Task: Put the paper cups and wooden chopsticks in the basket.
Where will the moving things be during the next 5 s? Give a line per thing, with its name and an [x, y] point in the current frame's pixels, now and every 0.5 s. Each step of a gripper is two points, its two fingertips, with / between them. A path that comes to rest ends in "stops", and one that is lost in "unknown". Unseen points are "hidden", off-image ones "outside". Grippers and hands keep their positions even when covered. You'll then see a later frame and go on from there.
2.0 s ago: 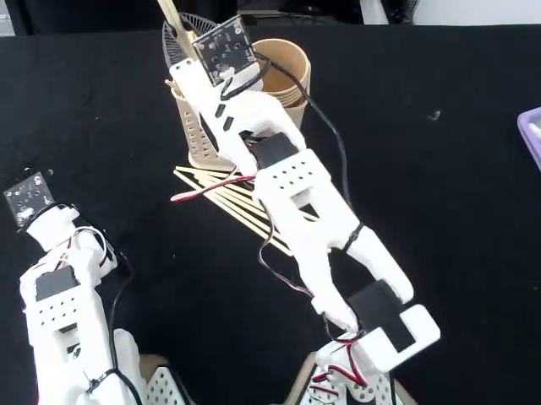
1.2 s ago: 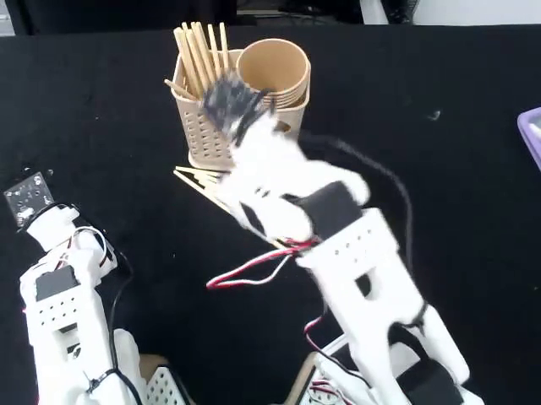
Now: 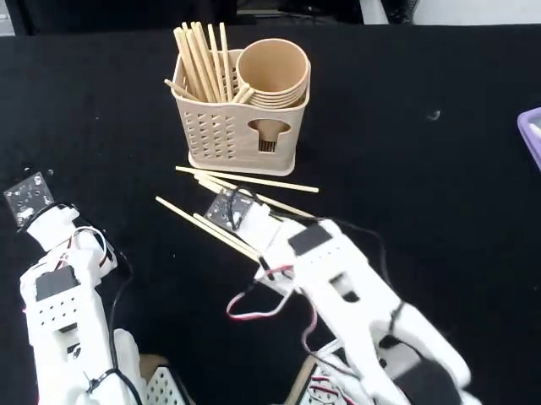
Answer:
wooden chopstick: [217, 235] [217, 235] [217, 235] [215, 246] [177, 152] [184, 71] [187, 58] [200, 80] [206, 90] stops
wooden chopstick: [258, 254] [258, 254] [258, 254] [257, 261] [225, 183] [207, 100] [204, 85] [210, 88] stops
right gripper: [260, 248]/[273, 231] [243, 250]/[256, 231] [226, 251]/[238, 231] [225, 255]/[229, 246] [202, 177]/[209, 169] [177, 71]/[191, 60] [163, 35]/[178, 24] [184, 46]/[204, 30] [249, 184]/[271, 167] [281, 221]/[294, 207] [281, 222]/[289, 210]

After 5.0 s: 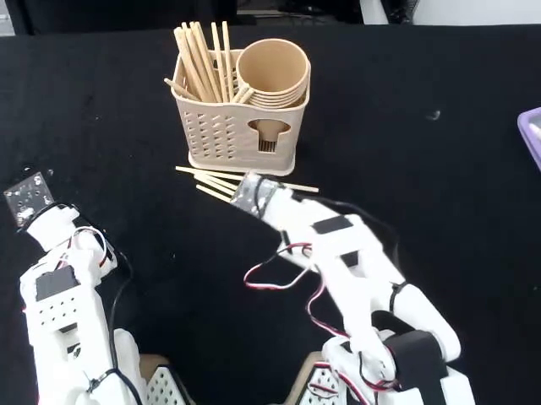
wooden chopstick: [263, 217] [256, 229] [256, 229] [255, 234] [238, 264] [234, 274] [237, 275] [232, 259] [227, 196] [185, 89] [182, 64]
wooden chopstick: [261, 208] [254, 218] [254, 218] [252, 227] [231, 257] [227, 265] [230, 268] [227, 253] [224, 190] [191, 92] [188, 64]
right gripper: [281, 222]/[289, 210] [274, 235]/[281, 224] [276, 227]/[284, 217] [274, 234]/[281, 225] [264, 267]/[269, 258] [237, 270]/[245, 254] [222, 273]/[230, 255] [219, 260]/[224, 247] [224, 199]/[231, 190] [175, 88]/[185, 80] [150, 35]/[160, 24]

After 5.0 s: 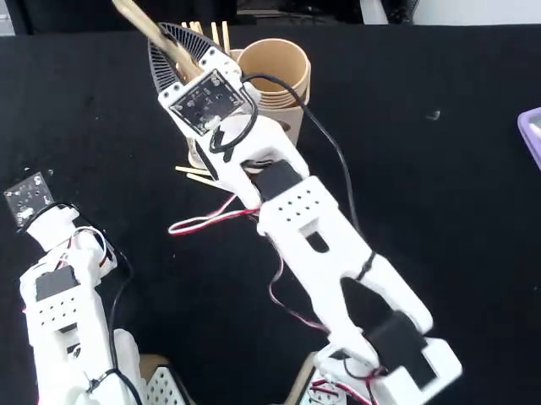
wooden chopstick: [182, 64] [189, 77] [196, 91] [202, 101] [202, 101] [202, 101] [202, 101] [202, 101] [202, 101] [197, 100] [198, 100]
wooden chopstick: [188, 64] [196, 73] [204, 83] [211, 90] stops
wooden chopstick: [255, 198] [255, 198] [255, 198] [255, 198] [255, 198] [255, 198] [255, 198] [255, 198] [255, 198] [253, 206] [250, 209]
wooden chopstick: [247, 179] [247, 179] [247, 179] [247, 179] [247, 179] [247, 179] [247, 179] [247, 180] [246, 181] [240, 192] [240, 195]
right gripper: [150, 35]/[160, 24] [177, 75]/[194, 62] [205, 116]/[229, 101] [241, 163]/[269, 147] [308, 188]/[331, 179] [329, 183]/[353, 181] [319, 178]/[342, 177] [314, 184]/[335, 183] [314, 198]/[333, 197] [298, 218]/[320, 215] [303, 208]/[324, 201]

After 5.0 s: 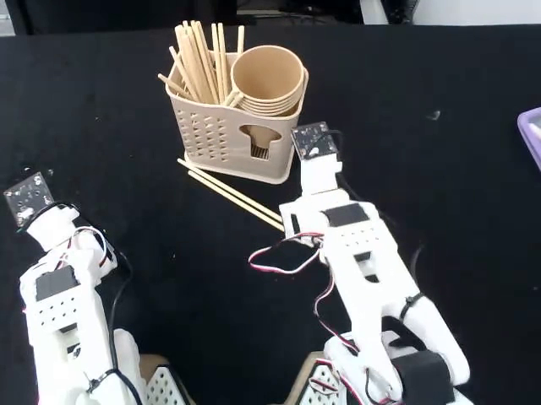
wooden chopstick: [250, 209] [250, 209] [250, 209] [250, 209] [228, 240] [223, 240] [225, 251] [226, 255] stops
wooden chopstick: [240, 195] [240, 195] [240, 195] [239, 192] [237, 197] [237, 197] [237, 197] [231, 207] [223, 224] [214, 240] [220, 243]
right gripper: [303, 208]/[324, 201] [319, 231]/[336, 220] [270, 234]/[281, 213] [258, 228]/[266, 209] [258, 237]/[264, 224] [258, 243]/[264, 232] [266, 230]/[272, 220] [269, 233]/[275, 224] [269, 248]/[274, 240] [269, 263]/[273, 255] [270, 268]/[276, 255]

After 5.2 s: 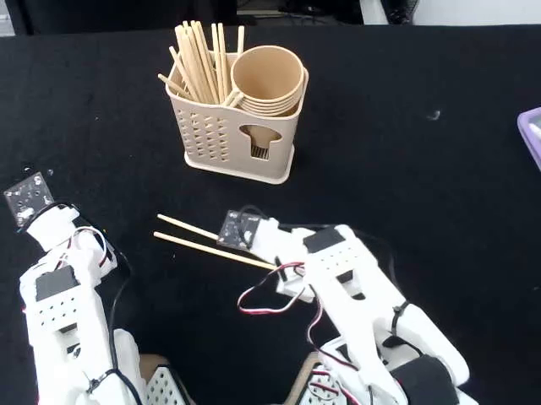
wooden chopstick: [227, 255] [227, 255] [227, 255] [223, 256] [221, 256] [221, 245] [221, 205] [201, 114] [193, 68] [203, 91] [203, 91]
wooden chopstick: [227, 240] [227, 240] [227, 240] [225, 241] [223, 243] [223, 241] [224, 201] [205, 111] [198, 68] [209, 93] [209, 93]
right gripper: [271, 267]/[278, 251] [234, 258]/[243, 239] [219, 257]/[230, 235] [214, 257]/[223, 237] [210, 256]/[217, 238] [210, 245]/[215, 235] [212, 202]/[219, 192] [180, 93]/[191, 82] [166, 30]/[185, 19] [179, 36]/[211, 24] [259, 139]/[279, 129]

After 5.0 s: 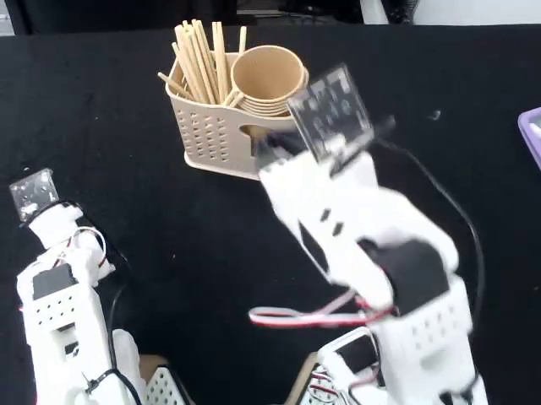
left gripper: [96, 258]/[103, 255] [117, 253]/[123, 252] [112, 256]/[118, 254] [125, 278]/[132, 278] [129, 283]/[135, 281] [126, 283]/[133, 281] stops
right gripper: [259, 139]/[279, 129] [314, 198]/[322, 196] [306, 234]/[314, 231] [306, 256]/[313, 253] [309, 267]/[315, 264] [323, 274]/[330, 272] [343, 274]/[350, 273] stops

